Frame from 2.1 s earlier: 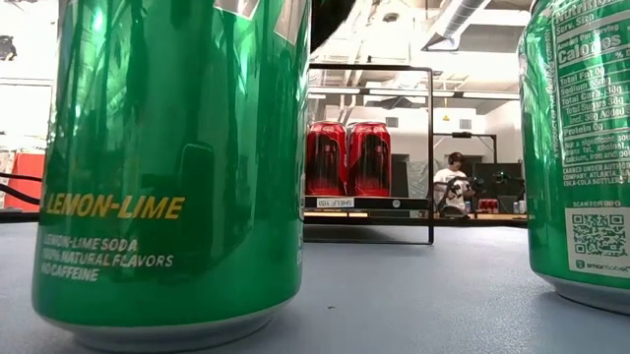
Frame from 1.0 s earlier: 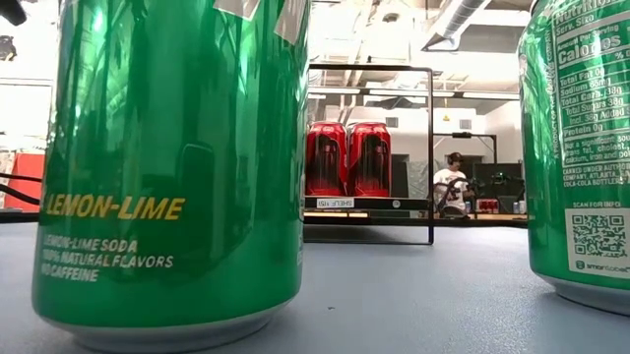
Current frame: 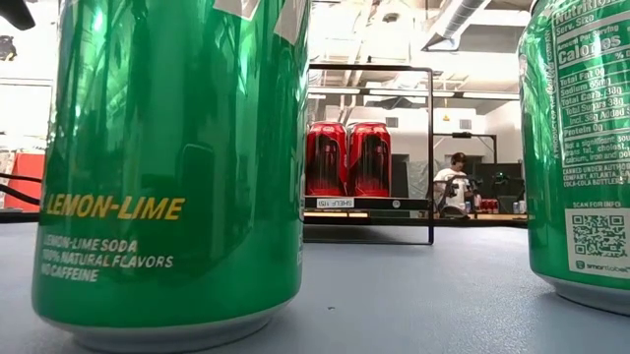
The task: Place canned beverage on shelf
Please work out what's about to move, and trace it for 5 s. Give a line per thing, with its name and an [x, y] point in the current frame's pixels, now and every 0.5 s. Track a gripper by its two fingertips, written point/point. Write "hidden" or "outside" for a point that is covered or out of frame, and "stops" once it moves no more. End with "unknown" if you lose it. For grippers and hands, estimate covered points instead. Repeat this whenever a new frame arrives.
green Sprite can: hidden hidden hidden hidden [433, 120] [405, 136] [398, 142] [381, 143] [372, 145] [366, 147] [359, 148]
robot's right gripper: outside outside outside [526, 95]/[513, 103] [442, 95]/[423, 97] [427, 106]/[390, 104] [419, 115]/[381, 112] [405, 118]/[365, 111] [399, 114]/[356, 106] [383, 97]/[350, 87] [319, 20]/[316, 25]

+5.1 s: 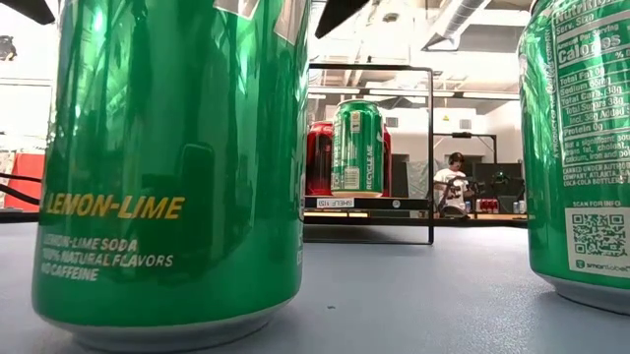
green Sprite can: [357, 148] [357, 148] [366, 150] stops
green Sprite can: [602, 146] [602, 146] [602, 146] [602, 146] [602, 146] [602, 146] [602, 146] [602, 146] [603, 145] [603, 145] [533, 104]
robot's right gripper: [318, 31]/[317, 32] [324, 83]/[324, 83] [348, 110]/[348, 110] [353, 76]/[353, 76] outside outside outside outside/[514, 0] outside outside/[528, 41] outside/[535, 43]

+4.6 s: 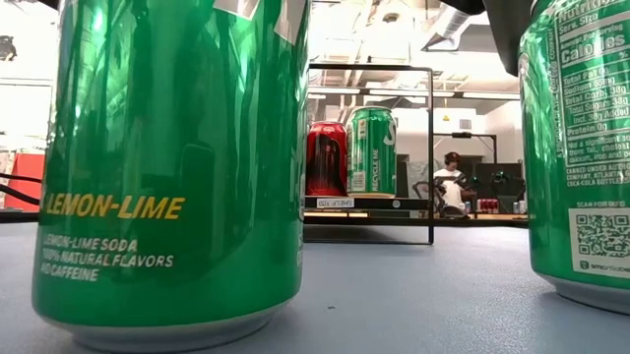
green Sprite can: [603, 145] [516, 94] [449, 84] [397, 102] [345, 119] [323, 129] [321, 133] [322, 139] [323, 147] stops
robot's right gripper: outside/[530, 43] outside/[505, 41] outside outside [315, 73]/[319, 83] [315, 93]/[317, 101] [317, 96]/[318, 105] [318, 112]/[317, 120] [319, 113]/[317, 122] [321, 106]/[318, 116] [324, 105]/[322, 117]

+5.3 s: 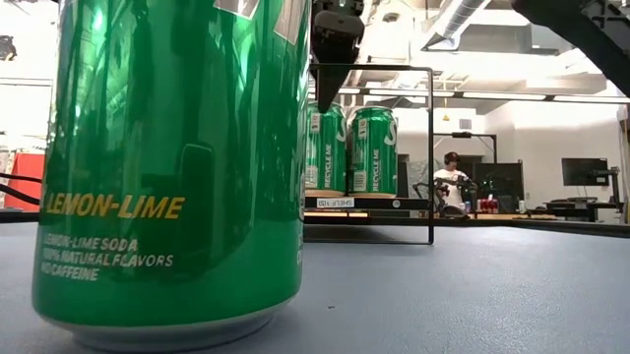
robot's right gripper: [325, 107]/[322, 117] [317, 61]/[314, 75] [306, 72]/[306, 73] [309, 75]/[309, 75] [309, 74]/[309, 74] [315, 90]/[315, 90] [317, 100]/[317, 100] [317, 72]/[317, 72] outside outside outside

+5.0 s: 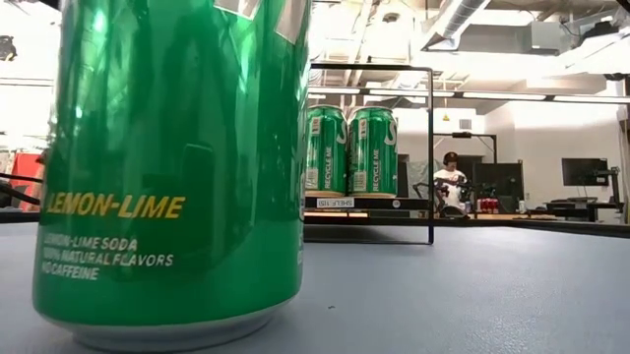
green Sprite can: [178, 136] [187, 133] [196, 130] [279, 21] [321, 0] [457, 107] [431, 129] [441, 110] [293, 120] [205, 101] [145, 85]
robot's right gripper: outside outside/[231, 33] outside/[249, 37] outside outside [569, 20]/[428, 53] [530, 36]/[383, 75] outside/[369, 50] outside/[290, 65] outside/[213, 65] outside/[169, 53]

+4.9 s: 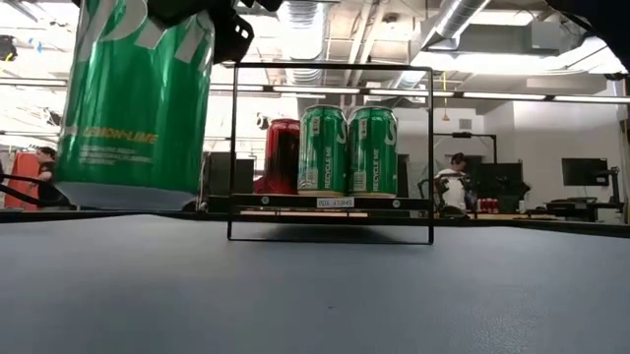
green Sprite can: [141, 81] [160, 100] [179, 119] [201, 138] [225, 152] [225, 152] [225, 152] [224, 149] [235, 150] [239, 150] [243, 149]
robot's left gripper: outside outside outside outside outside outside [187, 81]/[184, 53] [198, 81]/[199, 48] [193, 88]/[194, 44] [203, 78]/[205, 26] [203, 64]/[204, 2]
robot's right gripper: outside/[166, 49] [201, 10]/[190, 71] outside/[217, 27] outside outside outside outside outside outside outside outside

